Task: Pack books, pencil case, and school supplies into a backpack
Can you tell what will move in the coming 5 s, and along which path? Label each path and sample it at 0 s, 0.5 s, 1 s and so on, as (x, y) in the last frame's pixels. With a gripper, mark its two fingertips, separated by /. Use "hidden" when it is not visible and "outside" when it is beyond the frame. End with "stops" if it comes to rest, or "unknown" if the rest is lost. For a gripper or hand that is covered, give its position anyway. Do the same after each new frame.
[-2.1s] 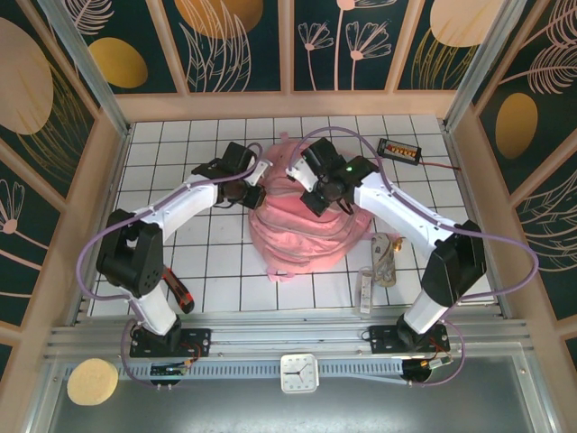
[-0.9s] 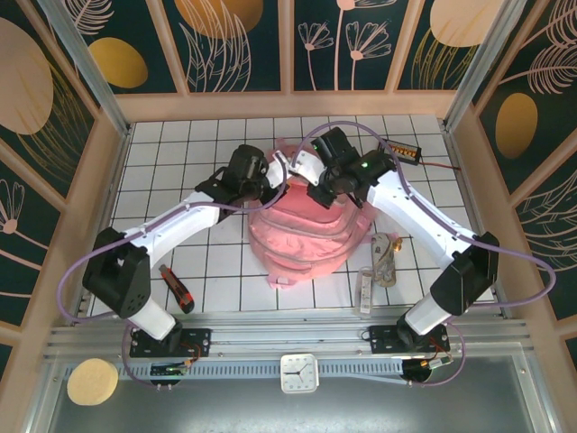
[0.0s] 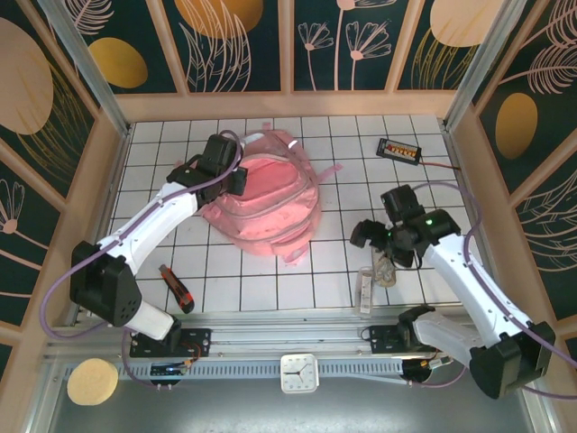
patterned beige pencil case: (384, 260) (384, 260) (377, 255) (354, 218) (307, 191) (283, 184) (265, 182) (261, 182) (261, 182) (261, 184) (262, 187)
slim clear plastic case: (364, 292) (364, 292) (365, 292) (365, 292) (365, 292) (365, 292) (365, 292) (365, 292) (365, 292) (367, 297) (366, 304)
robot's left gripper: (234, 173)/(235, 174) (240, 182)/(241, 182) (240, 182)/(241, 182) (242, 183)/(243, 183) (248, 183)/(249, 184) (245, 188)/(246, 188) (244, 189)/(245, 189) stops
robot's right gripper: (356, 241)/(388, 252) (365, 251)/(394, 261) (366, 249)/(389, 256) (351, 217)/(366, 221) (294, 169)/(306, 179) (261, 154)/(276, 173) (264, 165)/(284, 186) (290, 157)/(305, 169) (328, 247)/(361, 247) (326, 281)/(355, 268) (337, 297)/(366, 289)

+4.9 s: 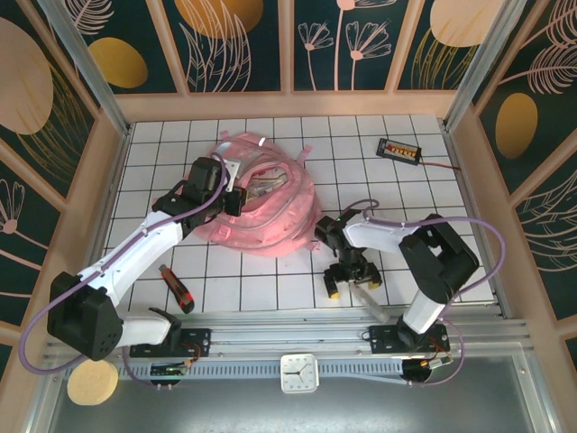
pink backpack: (253, 196) (253, 196) (253, 196) (256, 200) (256, 204) (256, 207) (255, 208) (256, 209) (255, 211) stops
patterned beige pencil case: (262, 187) (262, 187) (262, 187) (262, 189) (262, 193) (261, 196) (261, 198) (260, 199) (259, 201) stops
slim clear plastic case: (369, 302) (370, 310) (374, 313) (373, 313) (372, 313) (371, 313) (376, 312) (380, 312) (380, 312) (386, 312) (398, 311)
robot's left gripper: (241, 192)/(243, 192) (242, 192)/(244, 193) (242, 192)/(244, 193) (240, 196)/(241, 196) (237, 201)/(238, 201) (235, 204)/(236, 204) (235, 204)/(236, 204) (235, 205)/(236, 206) (232, 207)/(233, 208) (231, 207)/(232, 207) (227, 207)/(229, 207)
robot's right gripper: (337, 296)/(367, 288) (344, 292)/(352, 291) (322, 259)/(354, 255) (332, 311)/(367, 307) (338, 318)/(362, 308) (344, 313)/(358, 307) (350, 309)/(351, 308) (338, 307)/(370, 302) (348, 318)/(372, 309) (357, 315)/(373, 306) (363, 303)/(364, 303)

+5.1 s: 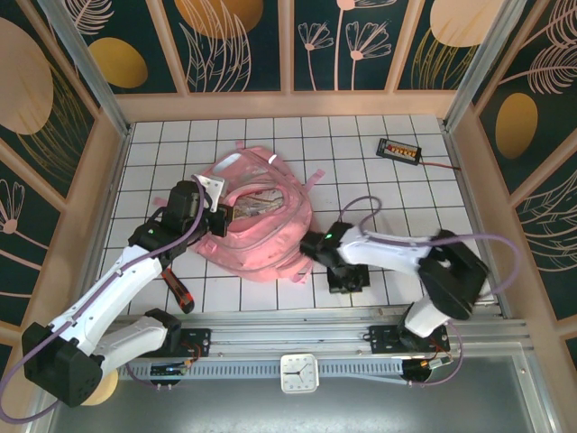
slim clear plastic case: (400, 311) (400, 311) (400, 311) (400, 311) (400, 311) hidden hidden hidden hidden (273, 180) (262, 198)
robot's right gripper: (353, 290)/(353, 290) (354, 284)/(385, 303) (359, 300)/(383, 325) (366, 289)/(389, 314) (365, 262)/(388, 288) (369, 290)/(388, 319) (378, 307)/(379, 309) (370, 283)/(371, 285) (320, 221)/(321, 222) (266, 192)/(268, 193) (253, 218)/(254, 218)

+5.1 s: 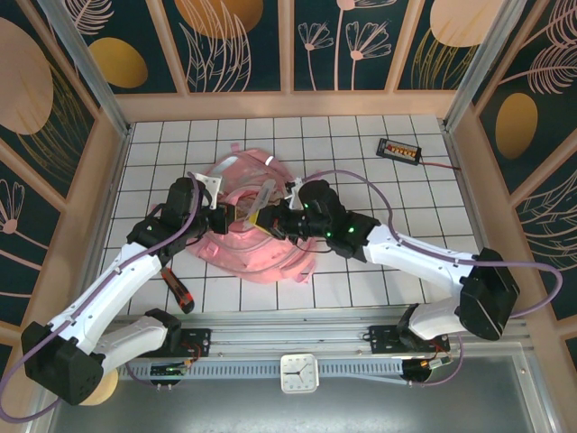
pink backpack: (252, 216) (252, 218) (252, 218) (249, 218) (245, 216) (244, 217) (242, 217) (236, 216) stops
robot's left gripper: (231, 207)/(232, 207) (231, 208)/(232, 209) (231, 208)/(233, 209) (232, 211)/(234, 211) (231, 213)/(232, 213) (230, 215)/(231, 215) (211, 206)/(240, 207) (187, 253)/(205, 229) (182, 264)/(186, 237) (194, 248)/(194, 234) (201, 242)/(201, 233)
robot's right gripper: (253, 220)/(254, 220) (252, 217)/(252, 217) (252, 196)/(268, 207) (278, 212)/(293, 219) (268, 193)/(281, 197) (266, 195)/(286, 201) (261, 192)/(280, 198) (233, 244)/(258, 241) (228, 251)/(252, 251) (230, 243)/(253, 246) (232, 247)/(249, 249)

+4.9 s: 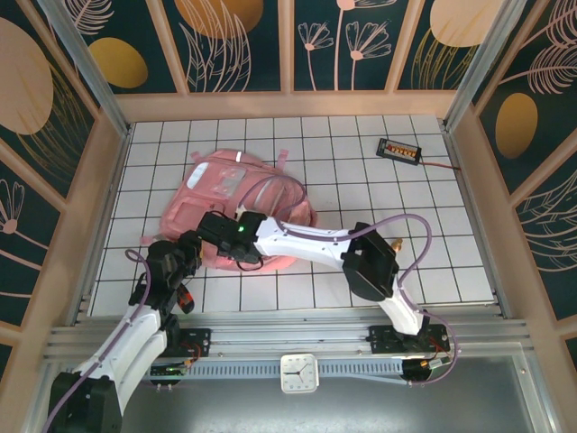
robot's left gripper: (201, 242)/(201, 232) (202, 244)/(202, 235) (201, 240)/(204, 216) (208, 247)/(207, 222) (212, 239)/(211, 228) (212, 235)/(212, 235) (217, 235)/(217, 235) (216, 238)/(217, 232) (209, 248)/(210, 223) (213, 255)/(214, 238) (222, 245)/(222, 244)
robot's right gripper: (228, 246)/(247, 249) (247, 248)/(248, 248) (244, 246)/(245, 246) (238, 239)/(239, 239) (231, 231)/(232, 231) (236, 239)/(237, 239) (264, 240)/(265, 240) (269, 238)/(270, 237) (253, 234)/(254, 234) (244, 235)/(245, 235) (233, 237)/(233, 236)

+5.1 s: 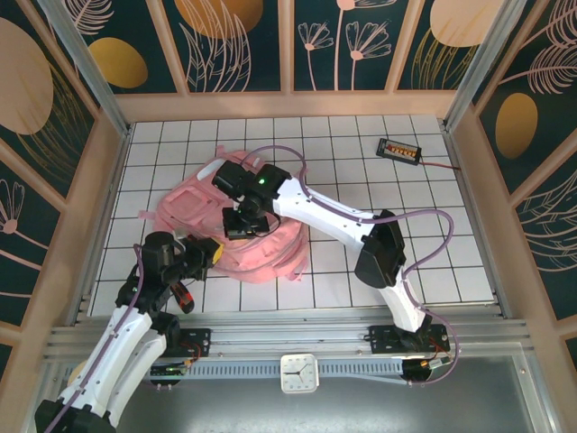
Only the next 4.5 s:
pink backpack: (234, 216) (233, 215) (239, 213) (253, 203) (250, 191) (245, 189) stops
robot's left gripper: (222, 245)/(222, 244) (212, 245)/(212, 244) (203, 235)/(203, 234) (203, 196)/(204, 196) (192, 169)/(193, 168) (178, 205)/(195, 182) (208, 230)/(220, 211) (215, 228)/(217, 225) (214, 212)/(214, 212) (214, 213)/(214, 212)
robot's right gripper: (234, 238)/(234, 237) (259, 233)/(259, 233) (279, 222)/(280, 222) (285, 218)/(286, 218) (309, 218)/(309, 218) (274, 220)/(298, 210) (265, 211)/(288, 200) (266, 210)/(283, 198) (258, 208)/(269, 192) (259, 220)/(270, 208)

